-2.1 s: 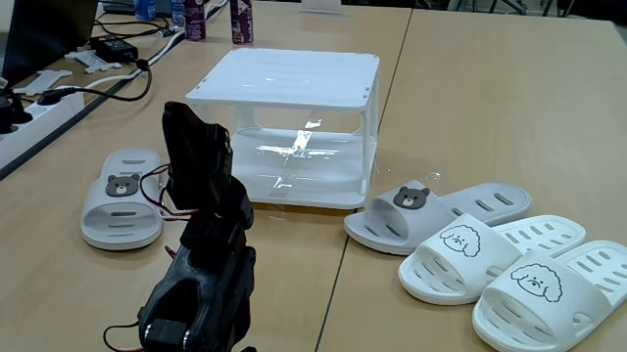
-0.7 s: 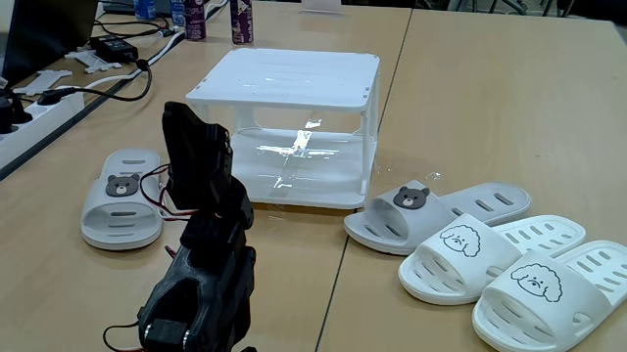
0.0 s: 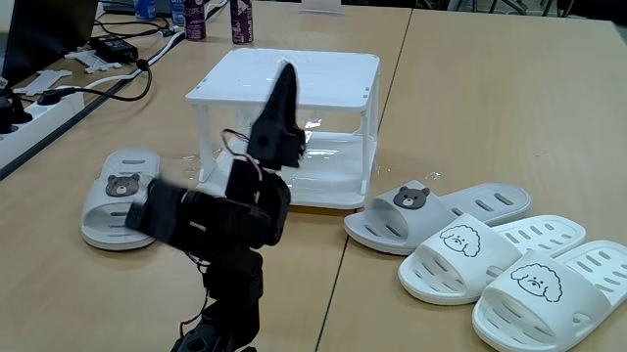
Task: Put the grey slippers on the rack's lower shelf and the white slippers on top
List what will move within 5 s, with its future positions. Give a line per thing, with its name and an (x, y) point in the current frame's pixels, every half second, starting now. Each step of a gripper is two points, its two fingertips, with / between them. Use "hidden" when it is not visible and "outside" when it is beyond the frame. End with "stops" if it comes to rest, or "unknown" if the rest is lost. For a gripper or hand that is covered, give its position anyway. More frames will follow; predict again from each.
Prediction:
grey bear slipper: (122, 198) (122, 198) (122, 198) (122, 198) (122, 197) (125, 183) (162, 181) (214, 191) (231, 173) (255, 150) (252, 153)
gripper: (296, 66)/(296, 66) (243, 183)/(243, 183) (127, 189)/(127, 201) (126, 183)/(125, 207) (126, 172)/(125, 188) (127, 119)/(127, 119) (148, 156)/(148, 157) (237, 162)/(237, 162) (242, 139)/(241, 140) (262, 120)/(262, 120) (254, 136)/(249, 158)

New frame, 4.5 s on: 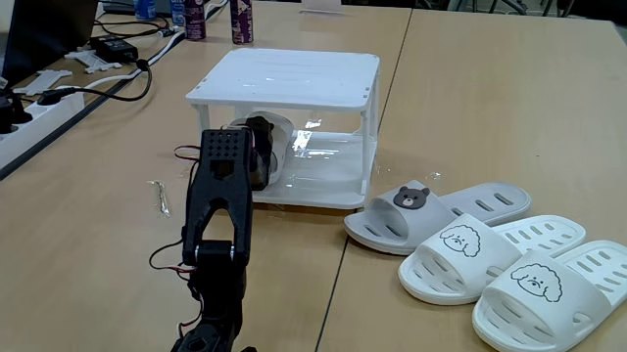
grey bear slipper: (435, 216) (435, 216) (435, 216) (435, 216) (435, 216) (435, 216) (443, 197) (453, 173) (463, 150) (398, 168) (332, 186)
gripper: (262, 120)/(262, 120) (254, 136)/(249, 158) (238, 141)/(234, 164) (251, 174)/(251, 174) (346, 182)/(345, 185) (389, 183)/(383, 203) (424, 175)/(418, 195) (437, 183)/(436, 184) (447, 112)/(447, 113) (371, 168)/(371, 169) (306, 178)/(306, 178)

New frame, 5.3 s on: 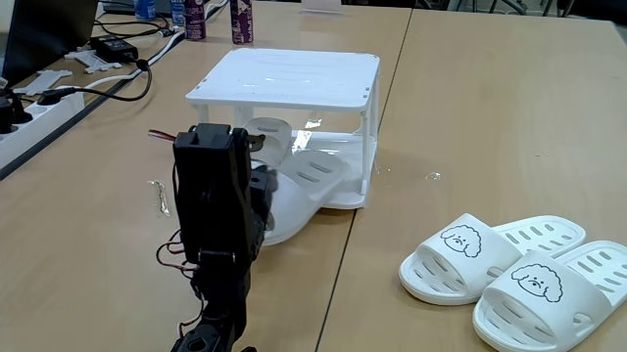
grey bear slipper: (293, 198) (305, 180) (321, 166) (331, 162) (324, 166) stops
white dog slipper: (489, 258) (489, 258) (489, 258) (489, 258) (489, 258) (489, 258) (489, 258) (489, 258) (500, 249) (519, 155) (431, 55)
gripper: (266, 169)/(266, 170) (273, 139)/(273, 140) (313, 130)/(312, 131) (326, 129)/(320, 150) (330, 145)/(321, 174) (314, 140)/(313, 141) (391, 221)/(388, 229) (469, 236)/(459, 259) (491, 216)/(486, 233) (514, 123)/(514, 124) outside/(443, 1)

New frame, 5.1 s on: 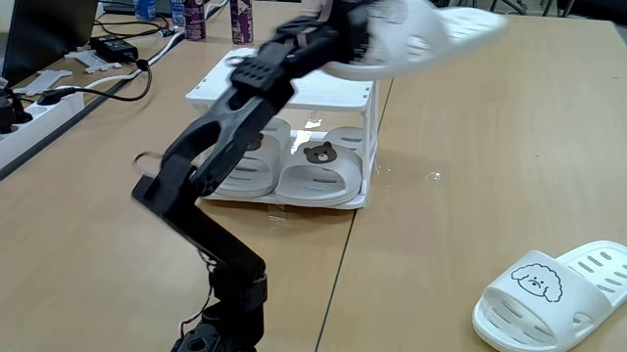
white dog slipper: (409, 36) (252, 19) (209, 27) (241, 50) (247, 60) (244, 63) stops
gripper: outside outside outside (253, 24)/(252, 25) (248, 24)/(243, 49) (241, 27)/(236, 53) (240, 39)/(235, 65) (251, 13)/(249, 24) (298, 121)/(298, 121) (365, 209)/(362, 217) (444, 284)/(444, 285)

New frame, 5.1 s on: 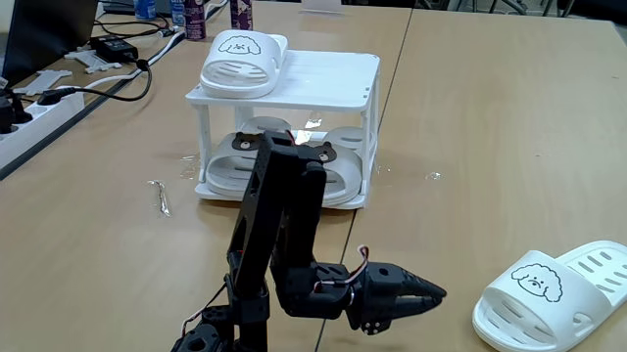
white dog slipper: (557, 296) (563, 292) (569, 288) (575, 247) (581, 107) (419, 53) (310, 51) (313, 30) (322, 55) (320, 64) (318, 67)
gripper: (446, 297)/(446, 298) (514, 283)/(508, 301) (558, 272)/(554, 289) (569, 221)/(569, 222) (581, 68)/(581, 69) outside (310, 18)/(310, 19) (319, 5)/(319, 6) (331, 32)/(330, 33) (325, 41)/(319, 65) (310, 38)/(304, 64)

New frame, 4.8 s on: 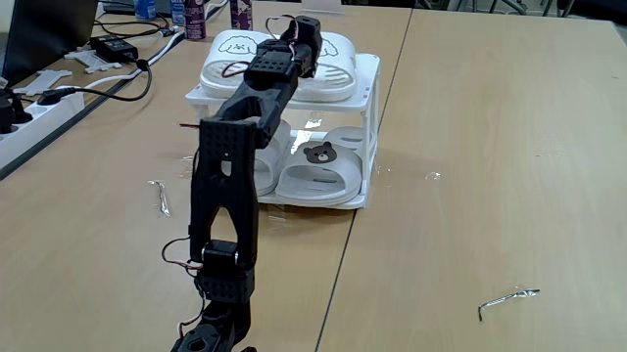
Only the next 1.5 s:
gripper: (319, 32)/(313, 57) outside (255, 28)/(255, 29) (172, 105)/(172, 105)

